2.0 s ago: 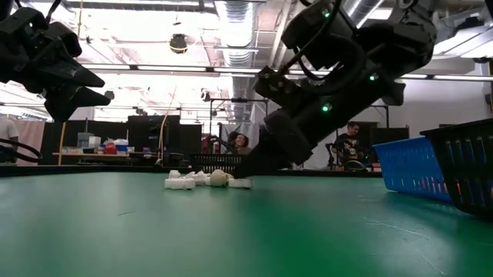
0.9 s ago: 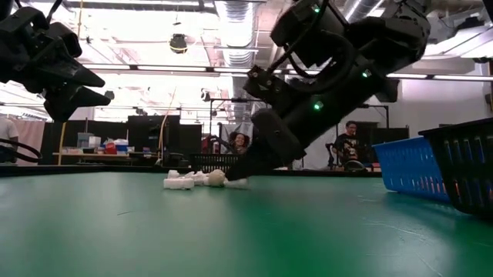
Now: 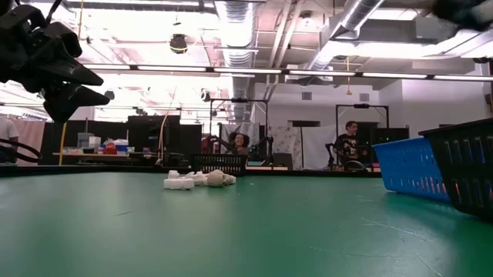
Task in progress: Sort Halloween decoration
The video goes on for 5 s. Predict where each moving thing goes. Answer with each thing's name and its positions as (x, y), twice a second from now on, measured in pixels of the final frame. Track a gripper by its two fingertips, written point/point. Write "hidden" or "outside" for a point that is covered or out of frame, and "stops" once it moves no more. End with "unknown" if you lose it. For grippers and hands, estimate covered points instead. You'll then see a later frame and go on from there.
small toy skull: (216, 178) (216, 178) (216, 178) (216, 178) (216, 178) (216, 178) (213, 178) (215, 171) (205, 124) (219, 104) hidden
robot's right gripper: (475, 2)/(475, 2) outside (426, 35)/(405, 64) (241, 89)/(240, 93) (222, 162)/(221, 159) (217, 185)/(213, 179) (216, 187)/(215, 184) (215, 180)/(215, 179) (201, 125)/(203, 126) (213, 103)/(217, 104) (230, 115)/(233, 116)

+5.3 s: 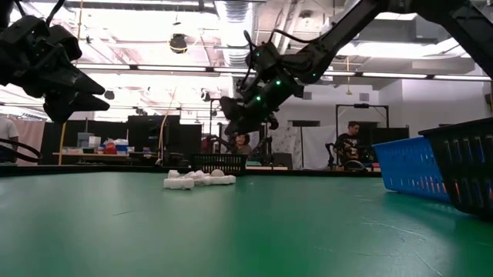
small toy skull: (217, 175) (217, 175) (217, 175) (217, 175) (217, 175) (218, 176) (219, 176) (211, 169) (198, 147) (212, 121) (233, 141)
robot's right gripper: (227, 130)/(232, 131) (219, 125)/(229, 129) (212, 132)/(214, 136) (214, 156)/(216, 156) (212, 159)/(216, 160) (208, 170)/(212, 170) (214, 181)/(219, 180) (215, 179)/(217, 178) (199, 145)/(201, 145) (213, 119)/(215, 120) (233, 138)/(237, 140)

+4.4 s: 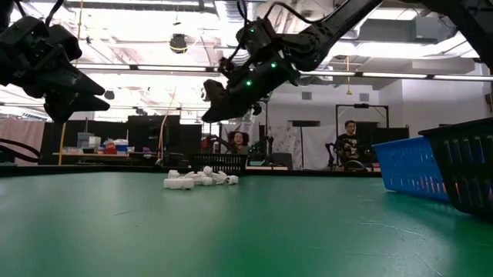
small toy skull: (208, 117) (229, 137) hidden hidden hidden hidden hidden hidden hidden hidden hidden
white toy bone: (214, 175) (214, 175) (214, 175) (214, 175) (215, 177) (219, 180) (225, 180) (240, 143) (258, 98) (294, 57) hidden
robot's right gripper: (208, 118)/(210, 118) (234, 139)/(237, 139) (228, 137)/(238, 140) (216, 109)/(220, 114) (211, 166)/(214, 165) (219, 173)/(222, 171) (225, 182)/(228, 180) (228, 183)/(229, 182) (227, 123)/(227, 123) (362, 8)/(362, 8) outside

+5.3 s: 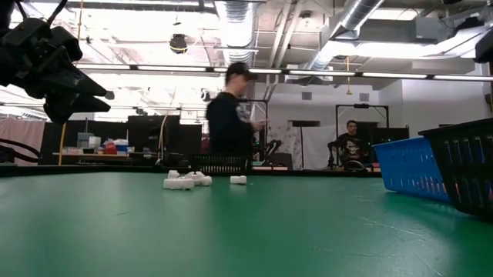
white toy bone: (238, 180) (238, 180) (238, 180) (238, 180) (238, 180) (238, 180) (238, 180) (242, 75) (393, 32) hidden hidden
robot's right gripper: outside (484, 49)/(454, 70) (251, 74)/(260, 76) (245, 120)/(255, 123) (235, 150)/(246, 149) (226, 185)/(238, 182) (232, 181)/(233, 181) (233, 78)/(234, 78) outside/(396, 2) outside outside

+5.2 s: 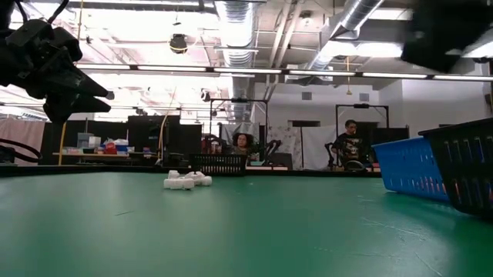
white toy bone: (202, 178) (202, 178) (204, 178) (209, 178) (217, 179) (224, 180) (227, 180) (227, 180) (227, 175) (226, 103) hidden
robot's right gripper: (440, 13)/(417, 59) (234, 105)/(241, 112) (202, 158)/(213, 157) (217, 177)/(229, 175) (221, 151)/(233, 149) (223, 166)/(233, 163) (220, 166)/(230, 166) (216, 182)/(227, 181) (225, 186)/(228, 186) (220, 106)/(221, 106) outside/(406, 4)

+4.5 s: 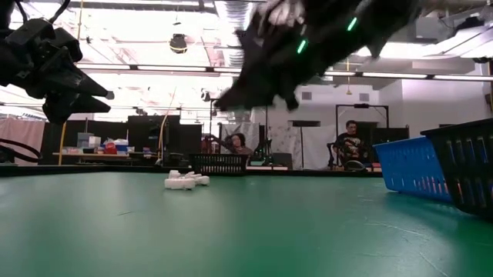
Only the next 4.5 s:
robot's right gripper: (220, 106)/(221, 106) outside/(406, 4) outside outside (244, 61)/(248, 74) (208, 144)/(217, 147) (212, 170)/(221, 169) (203, 165)/(213, 164) stops

